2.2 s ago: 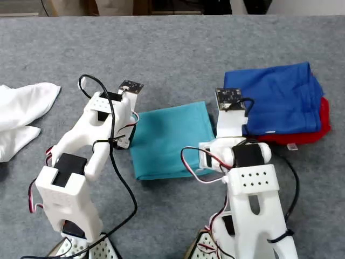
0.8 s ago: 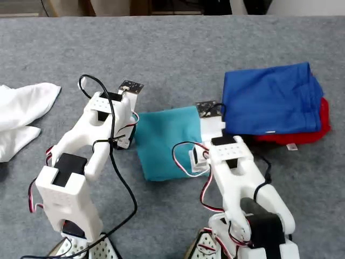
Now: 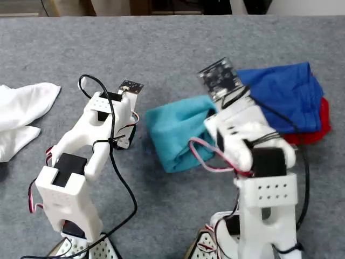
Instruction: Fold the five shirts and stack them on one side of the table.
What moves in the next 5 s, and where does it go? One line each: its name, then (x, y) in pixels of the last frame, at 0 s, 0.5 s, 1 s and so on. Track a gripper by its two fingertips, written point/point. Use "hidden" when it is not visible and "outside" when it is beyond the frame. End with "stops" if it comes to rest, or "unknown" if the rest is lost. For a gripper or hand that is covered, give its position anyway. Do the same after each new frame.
teal folded shirt: (187, 132) (184, 138) (182, 139) (182, 139) (182, 139) (182, 139) (181, 137) (179, 135) stops
right gripper: (217, 136)/(222, 134) (214, 139)/(219, 136) (212, 145)/(220, 141) (213, 147)/(230, 137) (199, 119)/(216, 111) (193, 119)/(209, 112) (192, 114)/(205, 109) (192, 105)/(202, 101) (193, 96)/(204, 92) (195, 93)/(207, 88) (200, 86)/(212, 81)

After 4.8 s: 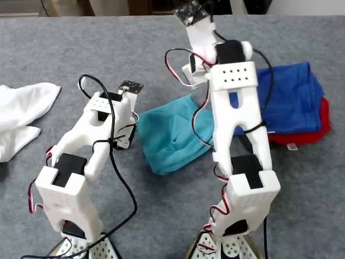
teal folded shirt: (179, 134) (179, 134) (179, 134) (179, 134) (179, 134) (179, 134) (179, 134) (179, 134) (180, 124) (181, 119) (181, 118)
right gripper: (198, 87)/(210, 82) (202, 84)/(215, 80) (217, 89)/(231, 86) (225, 111)/(241, 110) (211, 121)/(227, 123) (192, 112)/(208, 109) (195, 111)/(209, 109) (197, 111)/(206, 110) (194, 101)/(201, 100) (195, 95)/(205, 93) (201, 102)/(215, 97)

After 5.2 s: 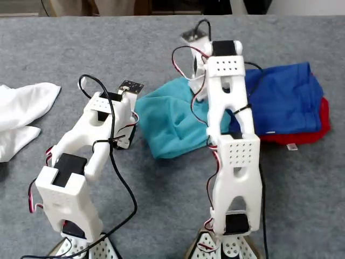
teal folded shirt: (181, 118) (181, 118) (180, 118) (181, 118) (182, 116) (183, 115) (183, 113) stops
right gripper: (204, 107)/(219, 101) (203, 114)/(218, 107) (198, 115)/(209, 109) (199, 114)/(207, 110) (203, 112)/(210, 109) (207, 110)/(213, 107) (208, 102)/(216, 97) (208, 95)/(220, 88) (209, 99)/(222, 91) (211, 103)/(221, 97) (210, 96)/(216, 92)

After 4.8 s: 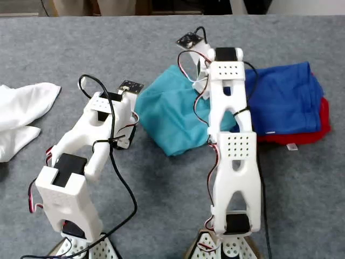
teal folded shirt: (183, 111) (180, 110) (174, 102) (173, 100) stops
blue folded shirt: (272, 100) (272, 100) (272, 100) (272, 100) (270, 100) (266, 99) (263, 99) (271, 100) (278, 102) (284, 103) (282, 103)
red folded shirt: (287, 110) (287, 110) (287, 110) (287, 110) (287, 110) (286, 110) (286, 110) (289, 111) (292, 113) (294, 114) (294, 114)
right gripper: (213, 101)/(220, 97) (205, 88)/(210, 85) (195, 82)/(200, 78) (195, 86)/(206, 81) (197, 92)/(212, 88) (201, 96)/(211, 95) (203, 101)/(211, 101) (203, 103)/(213, 104) (204, 106)/(216, 106) (204, 108)/(217, 108) (204, 105)/(213, 105)

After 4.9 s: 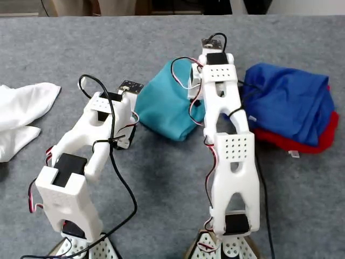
teal folded shirt: (175, 99) (175, 100) (175, 100) (175, 100) (175, 99) (175, 99) (175, 99) (176, 96) (222, 74) (261, 79) (284, 88)
right gripper: (204, 106)/(212, 107) (204, 99)/(219, 100) (194, 99)/(209, 102) (198, 100)/(210, 102) (203, 100)/(211, 101) (205, 100)/(211, 101) (206, 98)/(211, 99) (209, 87)/(214, 87) (248, 67)/(253, 68) (288, 76)/(293, 78) (318, 89)/(323, 92)

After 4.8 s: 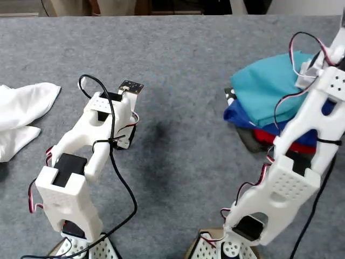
teal folded shirt: (281, 87) (287, 89) (290, 90) stops
right gripper: (312, 86)/(316, 89) (328, 92)/(334, 97) (339, 96)/(344, 101) outside (341, 92)/(344, 97) (267, 112)/(278, 113) (205, 132)/(214, 129) (191, 142)/(198, 138) (186, 144)/(192, 140) (187, 148)/(193, 144) (187, 147)/(193, 143)

